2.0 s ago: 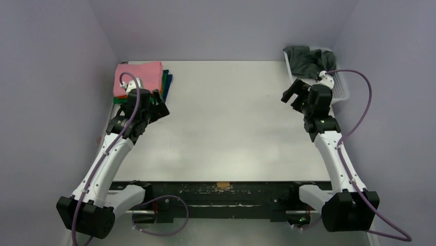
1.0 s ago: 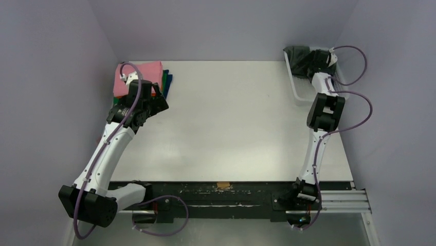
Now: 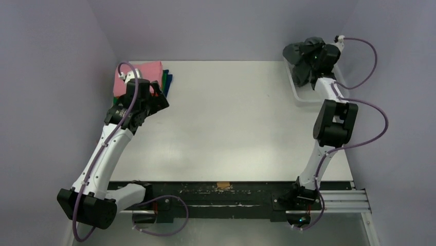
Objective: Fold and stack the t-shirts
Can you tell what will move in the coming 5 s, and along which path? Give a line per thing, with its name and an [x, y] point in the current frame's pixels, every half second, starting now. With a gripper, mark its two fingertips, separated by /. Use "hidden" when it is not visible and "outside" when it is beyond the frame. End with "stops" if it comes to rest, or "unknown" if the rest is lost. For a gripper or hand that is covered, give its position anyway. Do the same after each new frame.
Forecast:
dark grey t-shirt: [306, 60] [227, 49] [234, 123] [234, 124] [234, 124] [232, 121] [238, 116] [234, 112] [221, 110] [208, 108] [222, 114]
robot's left gripper: [144, 110]/[163, 101] [143, 116]/[163, 107] [147, 124]/[166, 115] [168, 129]/[185, 120] [190, 133]/[205, 127] [203, 130]/[214, 126] [209, 121]/[209, 121] [182, 81]/[182, 81] [152, 82]/[152, 82] [137, 63]/[137, 63] [174, 90]/[191, 86]
robot's right gripper: [300, 47]/[300, 47] [237, 39]/[237, 39] [257, 103]/[273, 102] [221, 138]/[233, 130] [221, 146]/[224, 144] [234, 132]/[234, 132] [277, 112]/[277, 112] [314, 79]/[314, 79] [324, 81]/[324, 81] [326, 92]/[326, 92] [285, 125]/[300, 131]

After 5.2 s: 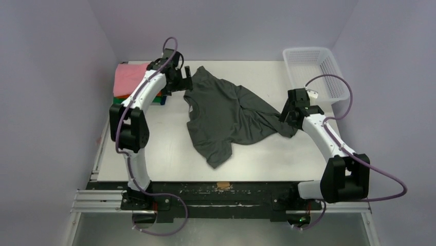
robot's left gripper: [173, 94]/[190, 90] [189, 132]/[207, 130] [205, 120]/[221, 116] [199, 133]/[215, 129] [189, 139]/[207, 135] [184, 140]/[201, 137] [182, 139]/[200, 135] [183, 136]/[201, 133] [194, 159]/[212, 162] [201, 163]/[201, 163] [186, 159]/[186, 159]
robot's right gripper: [286, 120]/[302, 127] [269, 111]/[286, 115] [245, 107]/[256, 103] [241, 106]/[249, 101] [246, 96]/[246, 96] [267, 80]/[267, 80] [263, 81]/[274, 81] [265, 122]/[276, 123] [275, 131]/[286, 134] [277, 130]/[277, 130] [284, 128]/[287, 130]

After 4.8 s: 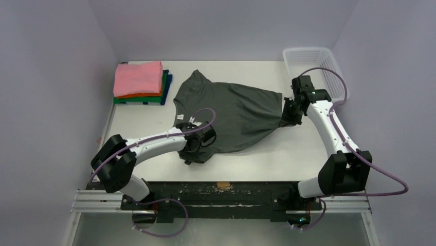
dark grey t-shirt: [224, 115] [225, 123] [223, 126] [223, 125] [223, 121] [223, 116] [223, 113] [223, 113] [223, 113] [222, 117] [221, 120]
robot's left gripper: [188, 159]/[188, 159] [177, 163]/[177, 163] [172, 159]/[192, 161] [186, 118]/[203, 113] [194, 101]/[208, 93] [191, 94]/[203, 84] [170, 116]/[187, 106] [173, 166]/[180, 162] [184, 159]/[184, 159] [183, 169]/[183, 169] [184, 176]/[184, 176]
robot's right gripper: [281, 125]/[281, 125] [292, 132]/[306, 137] [275, 115]/[292, 120] [256, 106]/[272, 108] [255, 90]/[270, 94] [256, 81]/[270, 84] [256, 88]/[272, 90] [265, 123]/[280, 127] [266, 128]/[281, 133] [275, 146]/[284, 151] [282, 150]/[290, 155]

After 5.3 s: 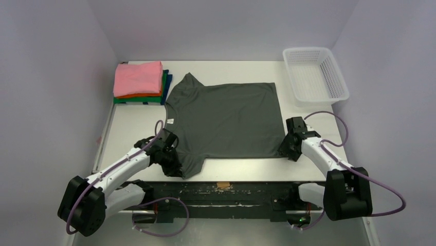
dark grey t-shirt: [221, 122] [221, 121] [220, 117] [221, 114] [222, 112] stops
robot's left gripper: [184, 176]/[184, 176] [189, 168]/[189, 168] [193, 146]/[193, 146] [189, 120]/[189, 120] [185, 111]/[185, 111] [176, 111]/[190, 99] [187, 120]/[199, 112] [191, 117]/[203, 109] [200, 90]/[210, 81] [186, 111]/[199, 103] [196, 99]/[207, 91]
robot's right gripper: [281, 153]/[287, 157] [283, 152]/[283, 152] [280, 130]/[280, 130] [281, 120]/[281, 120] [279, 113]/[279, 113] [274, 98]/[286, 105] [256, 114]/[268, 118] [255, 119]/[267, 122] stops

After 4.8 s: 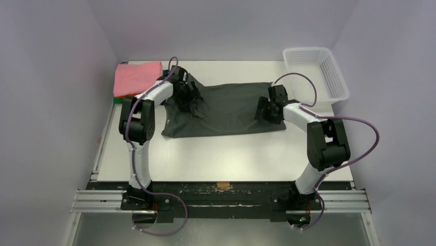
dark grey t-shirt: [222, 109] [222, 107] [222, 108] [223, 114] [227, 133] [230, 149] stops
robot's left gripper: [192, 110]/[204, 102] [196, 92]/[207, 84] [186, 117]/[198, 108] [182, 136]/[194, 126] [185, 161]/[198, 151] [176, 168]/[190, 157] [182, 109]/[199, 101] [189, 106]/[201, 105] [194, 109]/[199, 108] [199, 109]/[199, 109] [201, 105]/[201, 105]
robot's right gripper: [256, 118]/[268, 121] [258, 118]/[270, 121] [256, 109]/[268, 113] [257, 121]/[269, 125] [267, 147]/[280, 153] [270, 158]/[284, 166] [268, 130]/[284, 138] [268, 132]/[284, 138] [267, 134]/[284, 139] [273, 124]/[290, 129] [275, 113]/[290, 118]

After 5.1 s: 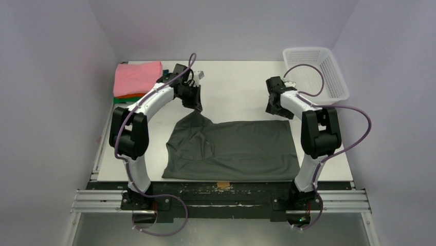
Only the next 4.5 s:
dark grey t-shirt: [230, 149] [231, 151] [231, 151] [232, 154] [233, 156] stops
robot's left gripper: [202, 110]/[202, 110] [203, 117]/[203, 117] [201, 121]/[201, 121] [200, 130]/[200, 130] [196, 137]/[196, 137] [193, 137]/[193, 137] [182, 166]/[193, 164] [188, 149]/[205, 145] [200, 153]/[216, 150] [203, 163]/[220, 164]
robot's right gripper: [275, 113]/[289, 118] [276, 115]/[288, 119] [282, 120]/[288, 122] [286, 123]/[286, 123] [288, 128]/[288, 128] [286, 124]/[287, 124] [285, 141]/[300, 148] [270, 123]/[287, 130] [264, 129]/[281, 133] [265, 131]/[282, 135]

